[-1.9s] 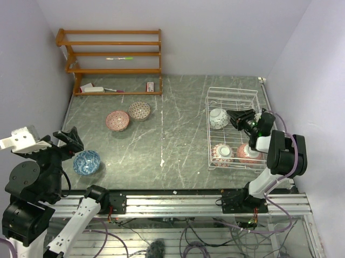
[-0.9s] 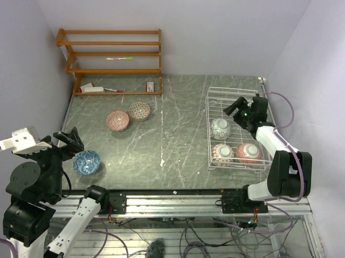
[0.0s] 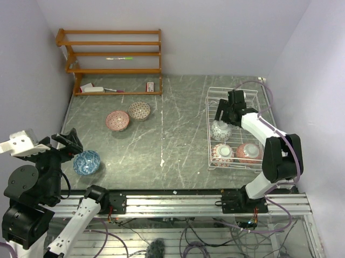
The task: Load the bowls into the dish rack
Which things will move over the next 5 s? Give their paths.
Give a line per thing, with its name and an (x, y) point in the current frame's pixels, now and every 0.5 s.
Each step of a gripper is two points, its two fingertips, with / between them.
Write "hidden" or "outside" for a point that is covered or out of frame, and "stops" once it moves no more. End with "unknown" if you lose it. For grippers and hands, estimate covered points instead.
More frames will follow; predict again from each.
cream bowl with brown lattice: (139, 111) (139, 111) (139, 111) (139, 111) hidden hidden (139, 111) (146, 111) (169, 107) (205, 99) (217, 102)
robot's left gripper: (49, 137)/(73, 128) (48, 138)/(73, 129) (48, 137)/(73, 128) (40, 136)/(65, 127) (43, 139)/(68, 130) (41, 141)/(66, 131) (42, 141)/(67, 131) (42, 141)/(67, 131) (43, 141)/(68, 131) (47, 136)/(72, 128) (47, 135)/(72, 127)
robot's right gripper: (218, 118)/(232, 122) (221, 121)/(235, 124) (185, 109)/(201, 107) (140, 116)/(154, 109) (132, 122)/(140, 111) (133, 127)/(138, 119) (136, 124)/(140, 118) (139, 119)/(139, 118) (164, 105)/(165, 105) (208, 96)/(208, 96) (224, 96)/(224, 97)

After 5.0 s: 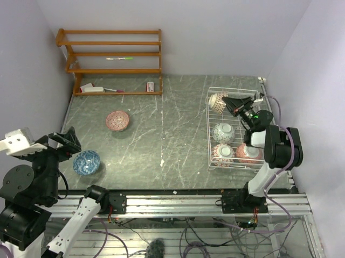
cream bowl with brown lattice: (218, 103) (219, 105) (223, 106) (232, 107) (231, 108) (218, 105) (219, 105) (221, 105) (221, 106) (220, 113) (219, 114)
robot's right gripper: (223, 97)/(223, 97) (223, 100)/(223, 101) (226, 101)/(226, 101) (232, 104)/(232, 106) (231, 103)/(231, 105) (223, 98)/(222, 100) (227, 100)/(227, 102) (229, 100)/(229, 101) (231, 102)/(231, 106) (231, 110)/(232, 114) (235, 101)/(241, 111)

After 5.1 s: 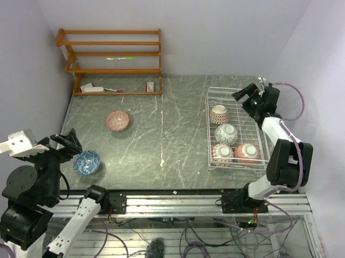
cream bowl with brown lattice: (219, 114) (219, 115) (219, 115) (220, 116) (221, 116) (230, 113) (242, 120) (246, 124) stops
robot's left gripper: (48, 137)/(72, 128) (49, 138)/(73, 129) (49, 139)/(73, 130) (50, 139)/(74, 130) (50, 139)/(74, 131) (50, 139)/(75, 131) (51, 139)/(75, 131) (50, 140)/(75, 132) (51, 139)/(75, 132) (53, 137)/(77, 130) (55, 136)/(80, 129)
robot's right gripper: (233, 94)/(243, 106) (215, 96)/(233, 100) (212, 104)/(230, 105) (212, 107)/(226, 108) (216, 105)/(225, 106) (229, 100)/(238, 102) (244, 108)/(253, 112) (249, 113)/(258, 117) (249, 113)/(258, 119) (244, 109)/(260, 118) (239, 107)/(256, 113)

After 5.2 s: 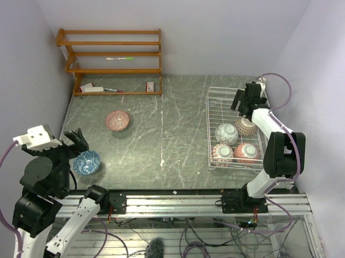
cream bowl with brown lattice: (246, 126) (246, 126) (246, 126) (246, 126) (246, 126) (246, 129) (246, 132) stops
robot's left gripper: (54, 136)/(79, 128) (55, 135)/(80, 127) (56, 134)/(81, 127) (57, 134)/(81, 127) (57, 134)/(81, 127) (55, 135)/(80, 127) (55, 135)/(80, 127) (56, 134)/(80, 127) (78, 128)/(100, 122) (109, 127)/(125, 122) (122, 126)/(135, 123)
robot's right gripper: (236, 107)/(253, 112) (225, 110)/(242, 115) (217, 119)/(233, 124) (212, 118)/(228, 123) (226, 101)/(243, 107) (232, 109)/(249, 115) (233, 114)/(250, 121) (202, 93)/(220, 95) (152, 106)/(166, 103) (152, 110)/(166, 108) (179, 96)/(192, 97)

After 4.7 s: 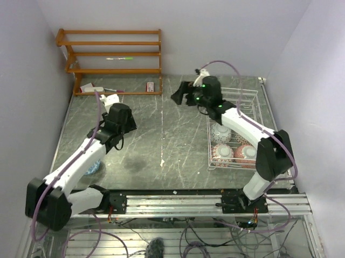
red floral bowl: hidden (118, 121) (118, 121) (124, 121) (149, 121) (173, 122) (177, 123) (181, 124) stops
robot's left gripper: (118, 126)/(132, 122) (123, 124)/(135, 122) (124, 123)/(132, 122) (129, 120)/(130, 120) (161, 128)/(161, 128) (188, 129)/(189, 129) (189, 127)/(194, 130) (172, 116)/(183, 119) (107, 135)/(120, 130) (91, 149)/(101, 139) (82, 157)/(90, 145)
robot's right gripper: (171, 97)/(185, 97) (182, 96)/(195, 97) (185, 96)/(198, 97) (188, 94)/(201, 95) (209, 87)/(222, 91) (229, 89)/(243, 95) (228, 90)/(242, 97) (225, 91)/(239, 97) (185, 106)/(200, 106) (179, 113)/(193, 112) (172, 121)/(188, 117)

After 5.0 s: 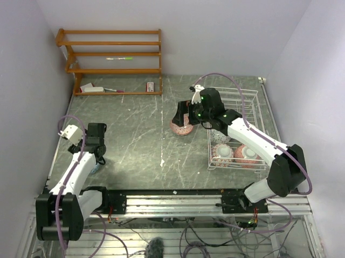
red floral bowl: (182, 125) (182, 125) (182, 125) (182, 125) (182, 125) (182, 125) (182, 125) (182, 125) (183, 125) (185, 125) (189, 127)
blue patterned bowl: (87, 162) (87, 162) hidden hidden hidden hidden (88, 161) (101, 151) hidden hidden hidden
robot's left gripper: (82, 156)/(90, 145) (91, 157)/(98, 148) (94, 147)/(94, 147) (95, 148)/(96, 147) (92, 147)/(96, 141) (92, 152)/(98, 146) (95, 154)/(98, 151) (101, 149)/(101, 149) (157, 122)/(157, 122) (171, 120)/(172, 120) (170, 121)/(178, 120)
robot's right gripper: (172, 121)/(188, 117) (170, 122)/(186, 118) (172, 124)/(188, 119) (175, 125)/(191, 120) (179, 129)/(195, 125) (179, 129)/(194, 124) (179, 130)/(194, 126) (183, 127)/(199, 124) (203, 116)/(219, 118) (207, 118)/(223, 120) (206, 118)/(223, 120)

